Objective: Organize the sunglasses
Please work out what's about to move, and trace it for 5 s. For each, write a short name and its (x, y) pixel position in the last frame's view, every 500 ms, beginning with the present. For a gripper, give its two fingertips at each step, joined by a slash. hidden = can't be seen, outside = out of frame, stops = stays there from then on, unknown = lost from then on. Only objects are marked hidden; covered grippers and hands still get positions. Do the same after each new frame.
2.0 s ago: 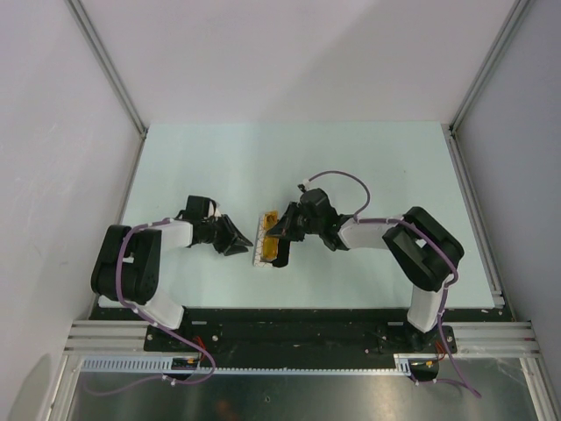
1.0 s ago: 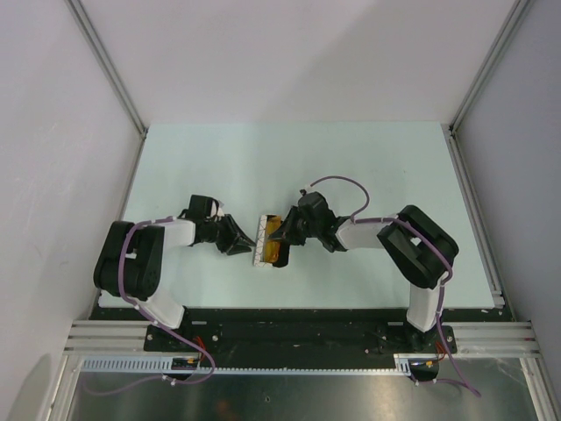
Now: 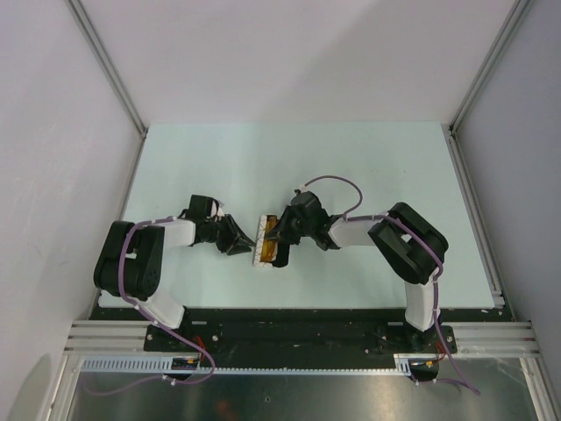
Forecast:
robot's right gripper: (267, 237)/(267, 237) (266, 236)/(271, 238) (267, 236)/(274, 238) (272, 233)/(275, 235) (272, 235)/(272, 235) (268, 235)/(268, 235) (269, 235)/(269, 235) (272, 236)/(272, 236) (270, 235)/(270, 235) (270, 235)/(272, 237) (271, 235)/(279, 238)

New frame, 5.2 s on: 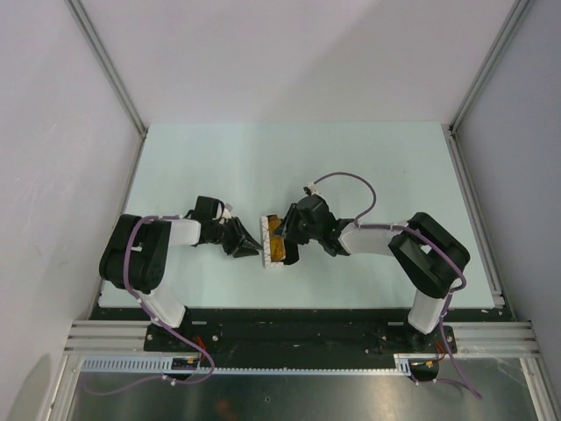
robot's right gripper: (275, 232)/(281, 235) (277, 236)/(279, 236) (273, 236)/(273, 236) (273, 237)/(273, 237) (273, 237)/(273, 237) (272, 237)/(274, 238) (267, 234)/(277, 236) (274, 233)/(286, 235) (279, 226)/(286, 226) (285, 247)/(285, 247) (283, 249)/(283, 249)

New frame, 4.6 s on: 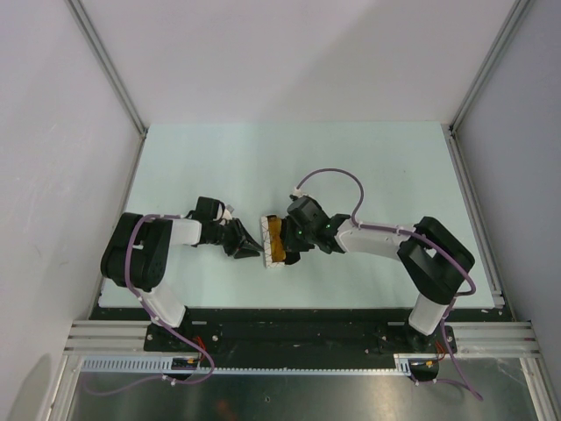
robot's left gripper: (259, 254)/(263, 250) (259, 254)/(263, 250) (259, 254)/(263, 250) (259, 254)/(263, 250) (259, 254)/(263, 249) (260, 253)/(263, 249) (260, 253)/(264, 249) (260, 253)/(264, 249) (258, 253)/(262, 248) (236, 249)/(246, 239) (229, 245)/(240, 236)
robot's right gripper: (284, 248)/(285, 248) (281, 249)/(281, 249) (278, 247)/(284, 247) (293, 222)/(301, 223) (307, 234)/(311, 235) (288, 234)/(293, 235) (275, 237)/(280, 238) (263, 238)/(268, 238) (259, 241)/(265, 239) (260, 229)/(270, 227) (279, 211)/(290, 210)

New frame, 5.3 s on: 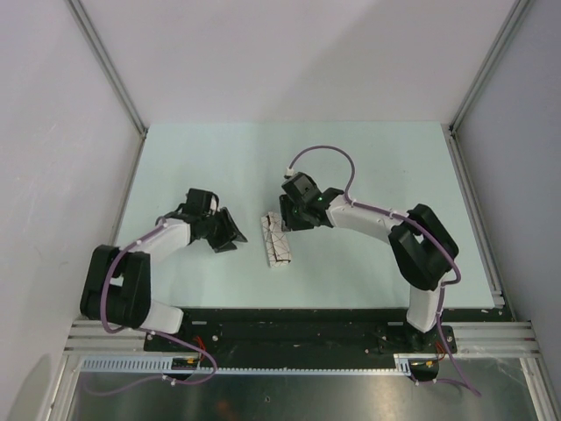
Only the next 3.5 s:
robot's left gripper: (236, 246)/(246, 240) (251, 247)/(259, 242) (254, 247)/(262, 242) (254, 246)/(262, 242) (246, 230)/(255, 226) (239, 227)/(250, 222) (236, 227)/(248, 222) (223, 221)/(249, 213)
robot's right gripper: (284, 228)/(295, 227) (282, 234)/(291, 233) (280, 235)/(290, 233) (273, 244)/(281, 242) (273, 244)/(282, 242) (269, 244)/(284, 239) (270, 241)/(287, 236) (277, 217)/(303, 212)

